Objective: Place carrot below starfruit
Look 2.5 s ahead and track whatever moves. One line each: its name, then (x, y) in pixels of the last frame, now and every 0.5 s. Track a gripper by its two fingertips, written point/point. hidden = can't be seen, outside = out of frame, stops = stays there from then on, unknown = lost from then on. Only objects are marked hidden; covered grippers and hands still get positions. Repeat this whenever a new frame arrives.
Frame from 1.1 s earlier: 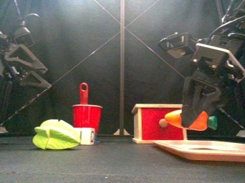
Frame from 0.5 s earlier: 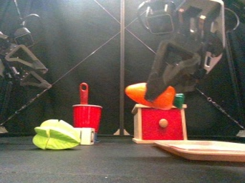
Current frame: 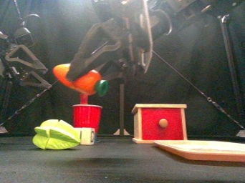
orange toy carrot: (80, 79) (34, 109) (26, 123) (24, 134) (23, 142) (23, 142)
right gripper: (69, 80)/(80, 84) (16, 115)/(36, 114) (8, 130)/(29, 127) (6, 138)/(31, 133) (4, 139)/(36, 135) (1, 138)/(39, 135)

